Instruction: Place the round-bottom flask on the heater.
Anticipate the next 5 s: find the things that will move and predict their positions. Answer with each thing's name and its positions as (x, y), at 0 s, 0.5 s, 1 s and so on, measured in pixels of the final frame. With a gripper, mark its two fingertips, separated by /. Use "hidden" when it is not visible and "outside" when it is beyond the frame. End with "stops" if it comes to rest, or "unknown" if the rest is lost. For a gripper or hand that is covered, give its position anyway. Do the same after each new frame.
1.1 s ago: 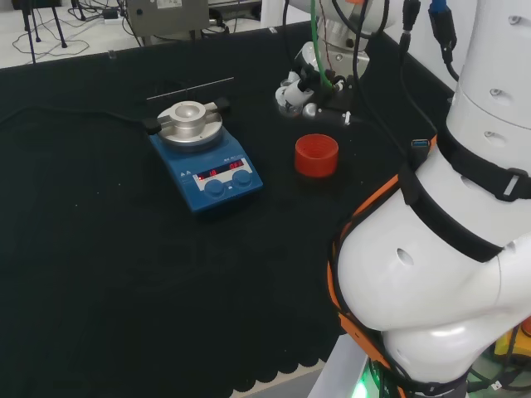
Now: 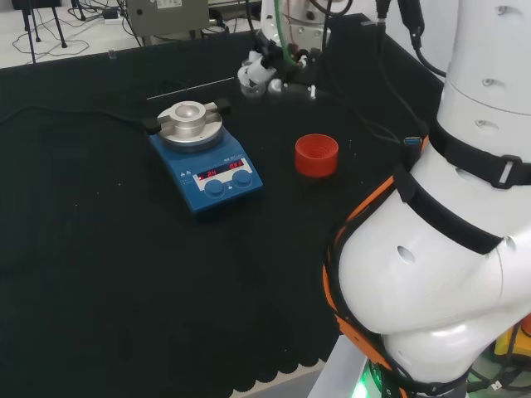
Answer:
round-bottom glass flask: (251, 81) (234, 83) (216, 84) (202, 88) (189, 91) (185, 99) stops
robot gripper: (243, 76)/(253, 62) (225, 78)/(234, 64) (208, 79)/(215, 65) (194, 83)/(199, 69) (181, 86)/(185, 74) (176, 94)/(181, 81) (175, 97)/(179, 83) (176, 98)/(180, 84) (178, 97)/(181, 82) (178, 95)/(178, 78) (182, 93)/(186, 70)

